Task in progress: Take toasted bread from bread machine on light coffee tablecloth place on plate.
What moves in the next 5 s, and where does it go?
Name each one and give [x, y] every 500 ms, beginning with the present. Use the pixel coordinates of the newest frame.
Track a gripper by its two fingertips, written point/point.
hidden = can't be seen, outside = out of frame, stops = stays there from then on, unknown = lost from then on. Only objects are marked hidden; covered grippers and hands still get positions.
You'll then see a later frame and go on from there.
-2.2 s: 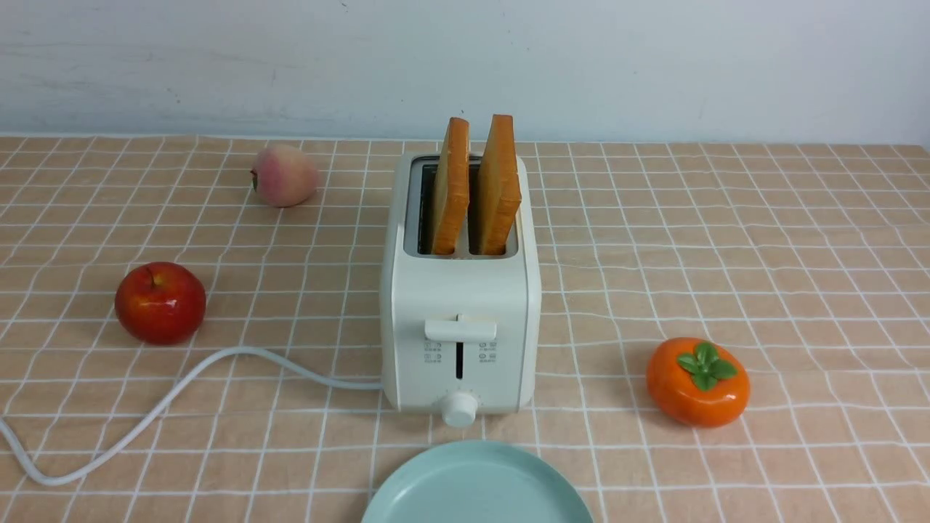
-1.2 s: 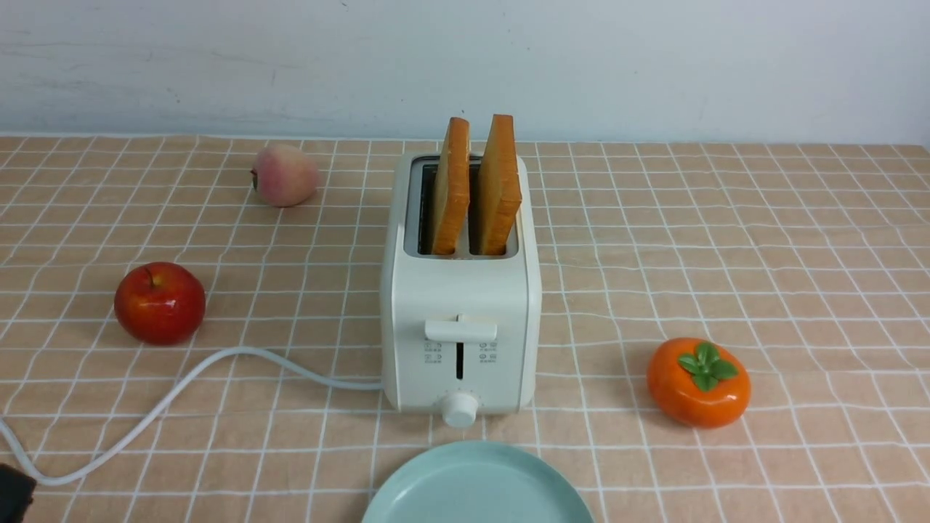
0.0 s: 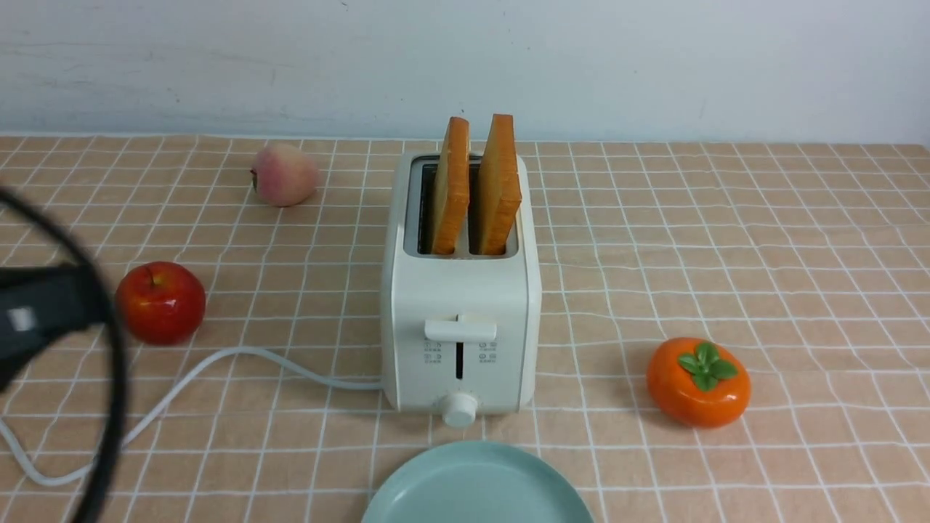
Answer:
toasted bread slice: [450, 192] [450, 192] [450, 192] [447, 184] [429, 206] [407, 463] [503, 488] [490, 493] [478, 501] [468, 507] [468, 507]
robot's left gripper: [75, 280]/[76, 280] [285, 277]/[285, 277] [427, 188]/[438, 188] [443, 201]/[497, 206] [389, 115]/[401, 117] [350, 457]/[362, 463] [456, 518]/[466, 522] outside outside outside outside
robot's right gripper: outside outside outside outside outside [895, 504]/[909, 508] [869, 513]/[885, 517] [850, 444]/[866, 446] [817, 354]/[837, 359] [686, 303]/[712, 307] [541, 169]/[589, 180]

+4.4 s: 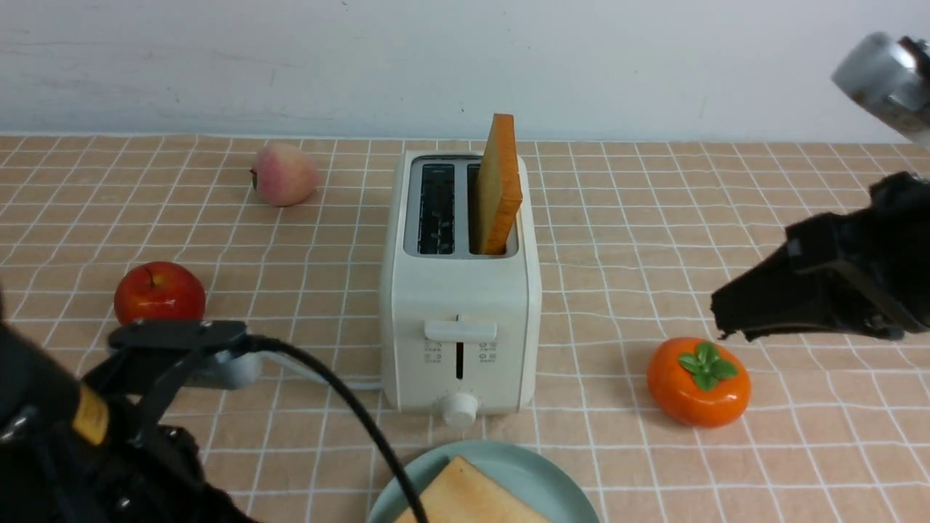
toasted bread slice: [498, 189] [498, 189] [498, 189] [539, 234] [580, 279] [543, 374] [487, 481] [489, 486] stops
robot's left gripper: outside outside outside outside outside outside outside outside [37, 503]/[37, 503] [16, 356]/[16, 356] [100, 357]/[100, 357]
robot's right gripper: [714, 312]/[737, 316] [563, 186]/[607, 194] [484, 173]/[539, 189] [523, 120]/[536, 122] [632, 161]/[646, 159] [529, 477]/[539, 478] [505, 495]/[530, 500] [627, 441]/[681, 429] [832, 241]/[832, 241] outside outside

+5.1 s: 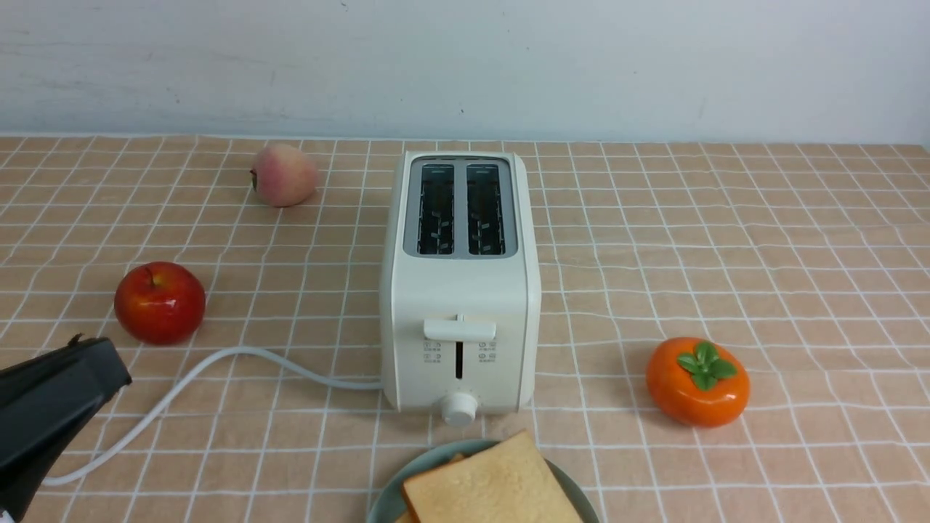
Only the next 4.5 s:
robot's left gripper: [100, 357]/[100, 357] [100, 358]/[101, 358] [65, 487]/[67, 487] outside stops

